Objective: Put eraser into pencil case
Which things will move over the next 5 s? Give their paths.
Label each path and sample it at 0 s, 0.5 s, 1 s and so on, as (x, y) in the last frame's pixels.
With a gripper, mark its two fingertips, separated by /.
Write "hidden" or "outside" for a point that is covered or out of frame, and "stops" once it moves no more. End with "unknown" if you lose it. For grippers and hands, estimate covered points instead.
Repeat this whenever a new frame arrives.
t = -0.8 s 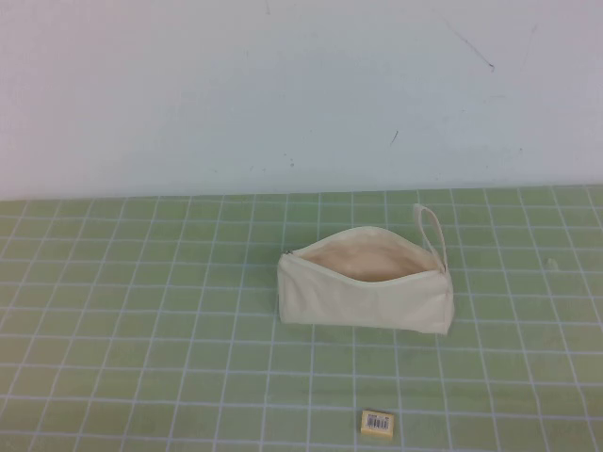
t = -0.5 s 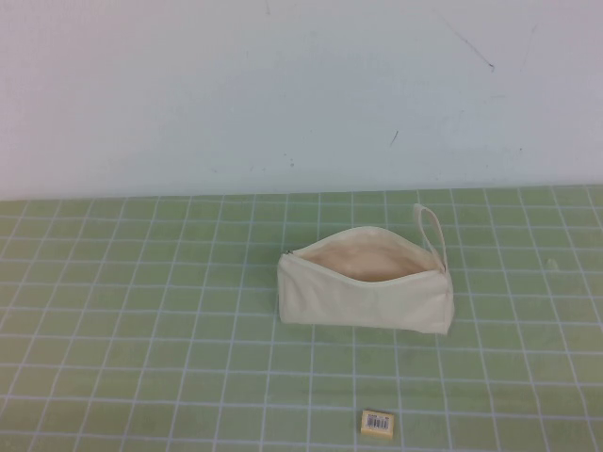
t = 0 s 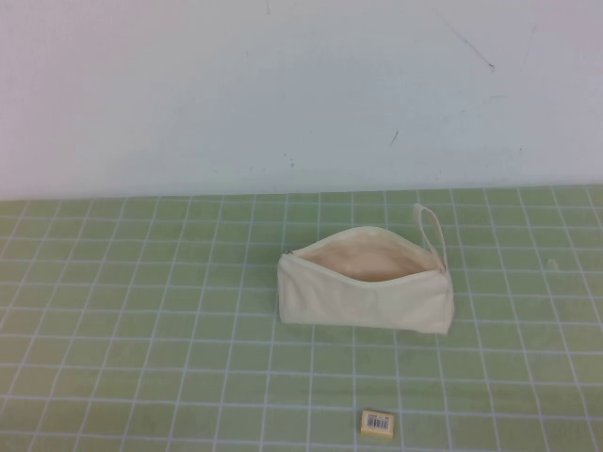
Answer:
small yellow eraser with barcode: (377, 424) (377, 424) (377, 424) (377, 424) (377, 424) (377, 424) (377, 424) (378, 421) (377, 355) (385, 254) hidden
robot's right gripper: outside outside outside outside (546, 403)/(546, 403) (412, 440)/(412, 400) (383, 438)/(386, 399) (382, 437)/(385, 407) (375, 384)/(380, 364) (392, 229)/(402, 212) (383, 251)/(395, 233)

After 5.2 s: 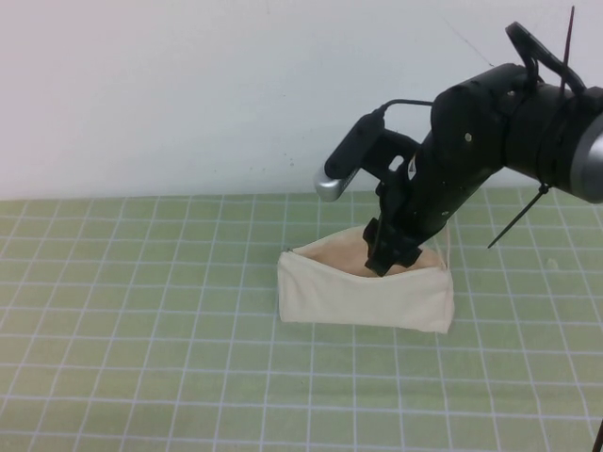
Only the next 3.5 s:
robot's right gripper: (378, 256)/(397, 228) (421, 158)/(422, 156) (580, 238)/(580, 238) outside outside outside outside outside

